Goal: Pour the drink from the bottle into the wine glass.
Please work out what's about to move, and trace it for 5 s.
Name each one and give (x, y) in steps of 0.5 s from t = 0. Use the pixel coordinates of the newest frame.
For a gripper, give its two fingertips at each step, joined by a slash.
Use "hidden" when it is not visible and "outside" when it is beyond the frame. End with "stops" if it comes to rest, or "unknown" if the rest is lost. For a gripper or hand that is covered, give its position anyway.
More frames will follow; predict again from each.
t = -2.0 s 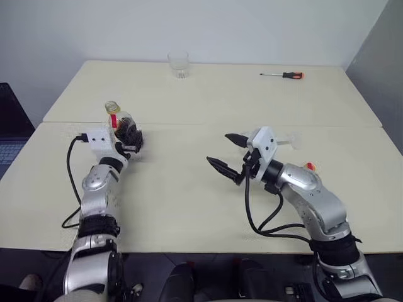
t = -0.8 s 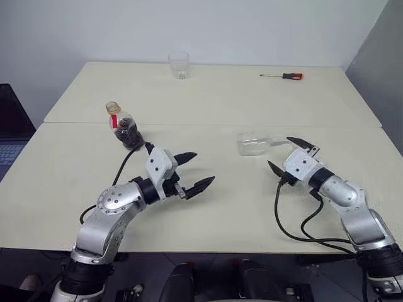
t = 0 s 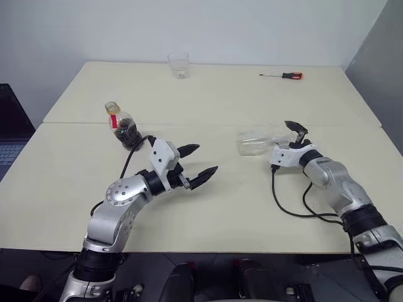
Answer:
clear wine glass: (263, 143) (263, 143) (263, 143) (263, 137) (250, 125) (230, 120) (221, 127) (212, 133) (212, 135) stops
left gripper: (200, 145)/(219, 166) (199, 145)/(218, 165) (199, 141)/(219, 161) (198, 141)/(218, 160) (197, 141)/(217, 161) (183, 150)/(205, 167) (159, 158)/(186, 173) (137, 168)/(167, 179) (136, 168)/(167, 179) (134, 169)/(166, 179) (119, 173)/(151, 179)
right gripper: (274, 145)/(285, 121) (270, 142)/(280, 117) (268, 142)/(277, 118) (271, 136)/(275, 127) (257, 128)/(261, 120) (234, 129)/(240, 125) (218, 138)/(227, 135) (205, 144)/(215, 144) (203, 149)/(217, 145) (202, 154)/(220, 145) (218, 178)/(235, 160)

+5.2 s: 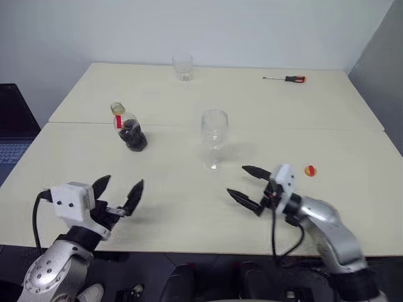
plastic bottle of dark drink: (128, 128) (128, 128) (125, 128) (124, 127) (124, 126) (125, 128) (125, 128) (125, 128) (134, 126) (163, 112) (174, 101)
left gripper: (111, 175)/(143, 179) (105, 151)/(137, 153) (102, 133)/(134, 135) (100, 126)/(131, 129) (98, 122)/(128, 126) (107, 121)/(136, 124) (112, 121)/(140, 124) (117, 120)/(138, 123) (127, 118)/(146, 122) (161, 103)/(176, 114) (174, 89)/(183, 106)
right gripper: (227, 189)/(242, 167) (228, 177)/(246, 153) (225, 168)/(246, 145) (218, 162)/(239, 139) (208, 155)/(232, 134) (208, 154)/(232, 134) (209, 154)/(233, 135) (210, 154)/(233, 135) (218, 148)/(242, 131) (227, 150)/(249, 132) (228, 151)/(251, 132)

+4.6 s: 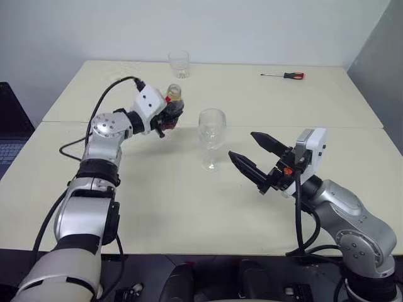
plastic bottle of dark drink: (169, 109) (175, 99) (181, 91) (183, 89) (184, 87) (185, 82) stops
left gripper: (169, 99)/(183, 111) (175, 87)/(183, 105) (181, 78)/(183, 101) (187, 77)/(182, 99) (191, 75)/(181, 96) (193, 71)/(182, 92) (192, 70)/(181, 91) (191, 69)/(181, 91) (191, 69)/(181, 90) (191, 67)/(182, 89) (186, 66)/(184, 89)

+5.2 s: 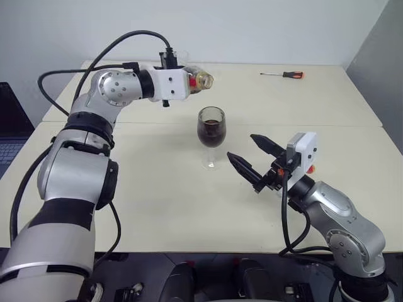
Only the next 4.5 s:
plastic bottle of dark drink: (184, 80) (182, 66) (154, 82) (130, 117) (121, 123) (112, 130) (114, 134) (113, 135) stops
left gripper: (183, 66)/(185, 90) (178, 57)/(193, 75) (147, 78)/(169, 82) (121, 113)/(142, 115) (112, 118)/(133, 120) (103, 123)/(123, 125) (105, 128)/(124, 129) (104, 125)/(135, 128) (102, 138)/(130, 137) (125, 174)/(152, 171)
right gripper: (227, 152)/(250, 135) (227, 155)/(249, 137) (225, 167)/(244, 144) (226, 170)/(246, 146) (227, 170)/(248, 146) (229, 169)/(250, 147) (228, 167)/(250, 144) (228, 165)/(250, 142) (231, 167)/(253, 145) (249, 168)/(272, 155)

